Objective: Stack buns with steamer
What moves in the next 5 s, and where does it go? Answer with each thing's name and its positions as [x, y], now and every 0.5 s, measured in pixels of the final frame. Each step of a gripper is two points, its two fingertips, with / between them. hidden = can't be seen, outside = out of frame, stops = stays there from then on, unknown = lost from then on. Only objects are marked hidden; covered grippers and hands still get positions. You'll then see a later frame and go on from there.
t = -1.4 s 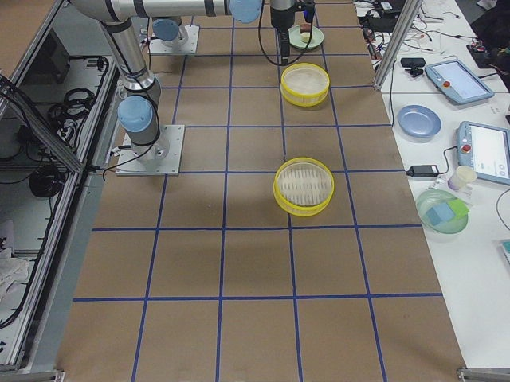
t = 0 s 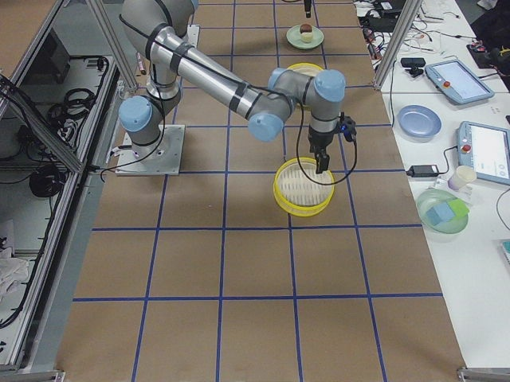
yellow steamer tray: [304, 186] [303, 187] [302, 187] [302, 184] [304, 166] [305, 139] [306, 102] [306, 76] [307, 72] stops
white bun: [306, 37] [309, 36] [311, 35] [314, 35] [315, 46] [316, 51] hidden hidden hidden hidden hidden
left gripper: [320, 174]/[323, 167] [317, 188]/[319, 183] [314, 203]/[315, 198] [311, 212]/[312, 207] [314, 192]/[314, 188] [313, 162]/[313, 158] [310, 123]/[311, 119] [307, 97]/[308, 94] [305, 92]/[306, 88] [303, 87]/[304, 83] [302, 87]/[303, 84]
right gripper: [308, 17]/[308, 14] [311, 24]/[310, 20] [313, 31]/[312, 26] [315, 38]/[314, 33] [318, 48]/[316, 43] [319, 53]/[317, 49] outside outside outside outside outside

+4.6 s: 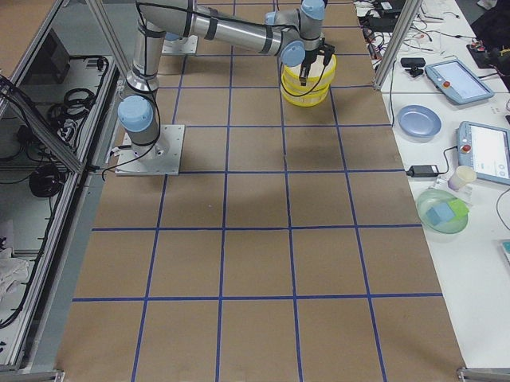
brown bun: hidden hidden hidden hidden hidden hidden hidden hidden [307, 60] [303, 64] [299, 67]
left gripper: [303, 85]/[304, 82] [302, 88]/[303, 85] [300, 90]/[300, 86] [299, 91]/[300, 87] [299, 92]/[300, 87] [300, 93]/[300, 88] [296, 80]/[296, 75] [292, 66]/[292, 62] [289, 58]/[289, 54] [288, 61]/[288, 57] [288, 63]/[288, 59]

